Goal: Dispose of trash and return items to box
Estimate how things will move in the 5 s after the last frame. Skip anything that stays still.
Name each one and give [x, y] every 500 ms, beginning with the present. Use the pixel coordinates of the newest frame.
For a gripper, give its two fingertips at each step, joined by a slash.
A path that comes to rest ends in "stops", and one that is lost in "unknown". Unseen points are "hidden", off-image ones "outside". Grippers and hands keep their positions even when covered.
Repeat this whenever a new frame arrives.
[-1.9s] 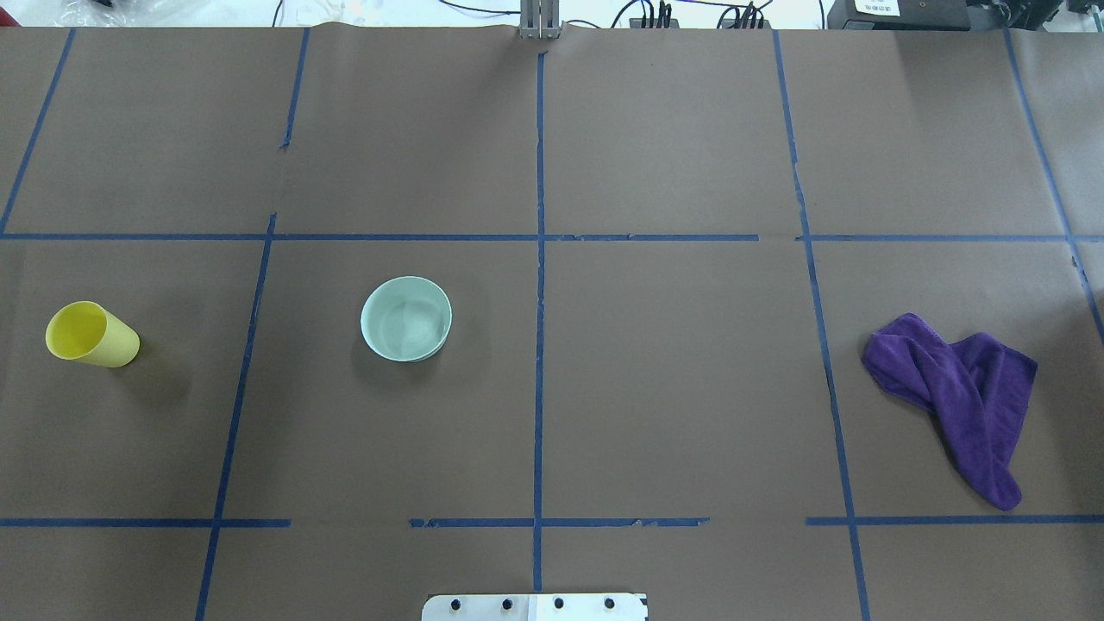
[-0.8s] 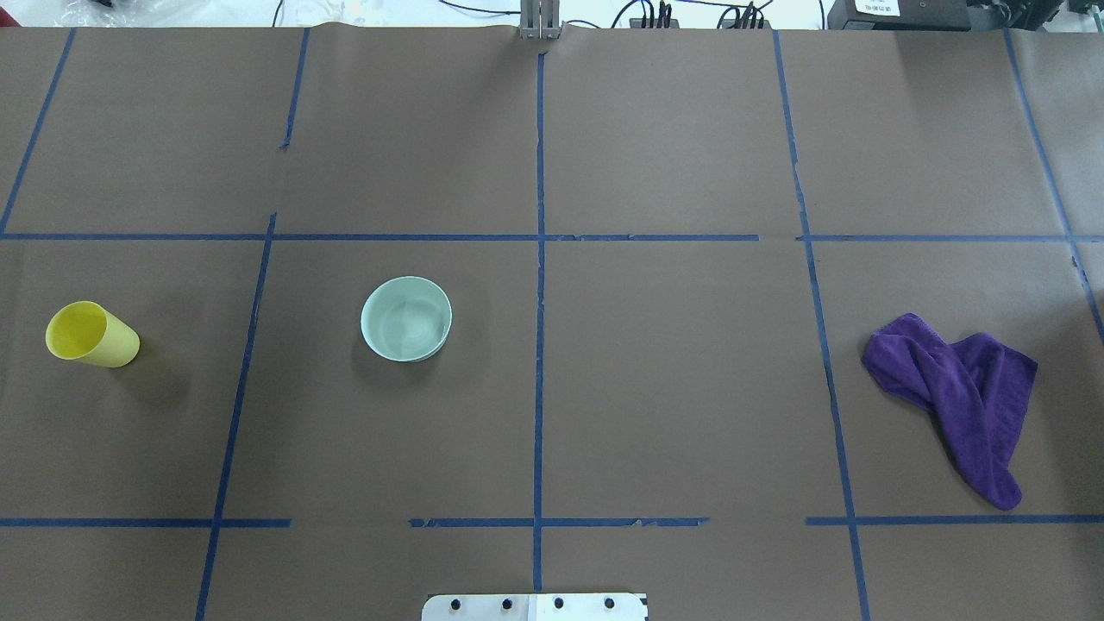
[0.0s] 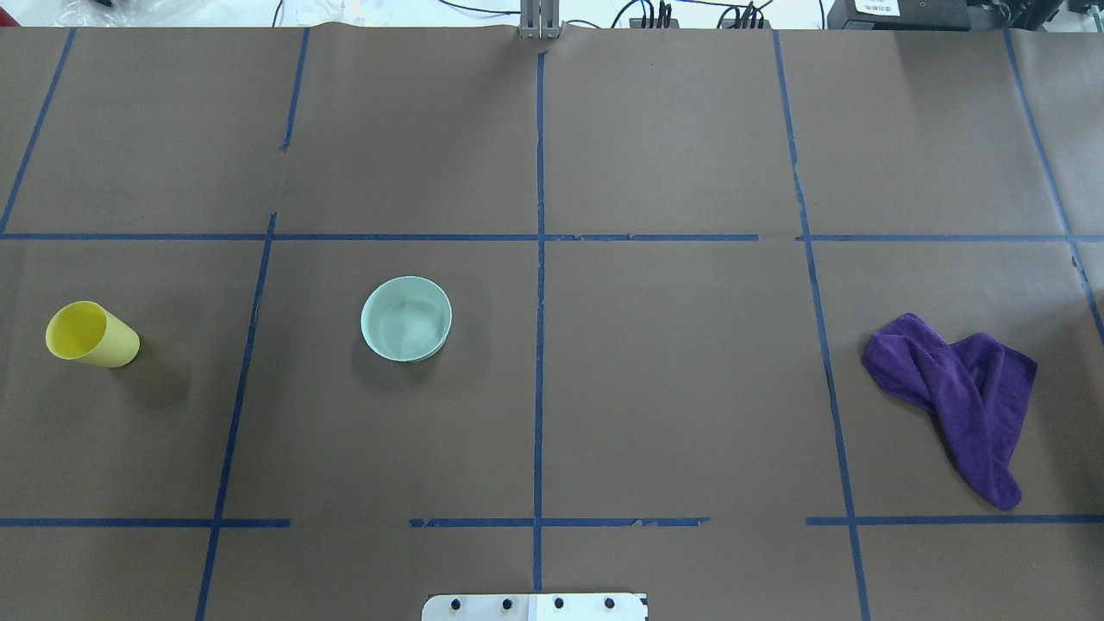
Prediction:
yellow cup: [91, 335] [91, 335] [91, 335] [91, 335] [89, 348] [88, 357] hidden hidden hidden hidden hidden
robot's left gripper: outside outside/[34, 262] [43, 293]/[89, 298] [33, 309]/[75, 317] [67, 323]/[69, 323] [20, 331]/[21, 332] outside outside outside outside outside

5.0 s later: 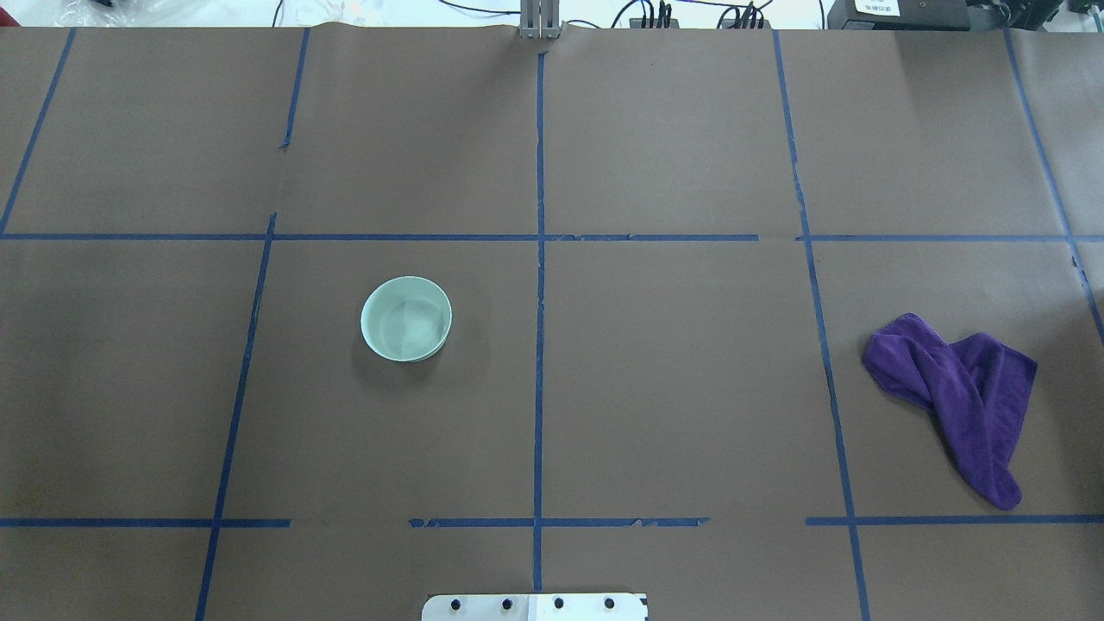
purple cloth: [959, 395] [959, 395] [959, 395] [959, 395] [959, 395] [955, 401] [964, 393] [1045, 341] hidden hidden hidden
robot's right gripper: outside outside outside [1007, 335]/[1061, 320] [927, 386]/[977, 368] [922, 402]/[955, 388] [953, 388]/[957, 386] [1067, 325]/[1071, 322] outside outside outside

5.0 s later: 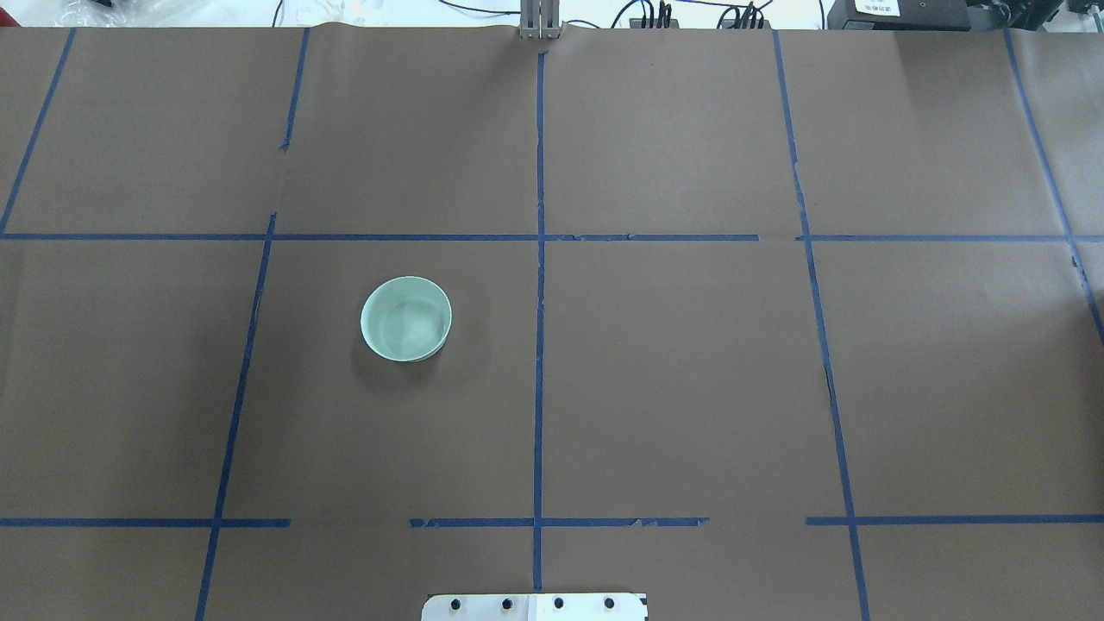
mint green bowl: [407, 319] [407, 319] [407, 319] [407, 319] [409, 321] [407, 324] [332, 292] [205, 234] hidden hidden hidden
robot's left gripper: outside [66, 150]/[128, 161] [253, 262]/[293, 253] [335, 328]/[374, 319] [357, 334]/[376, 330] [371, 333]/[373, 332] [316, 287]/[318, 287] [103, 192]/[106, 193] outside outside outside

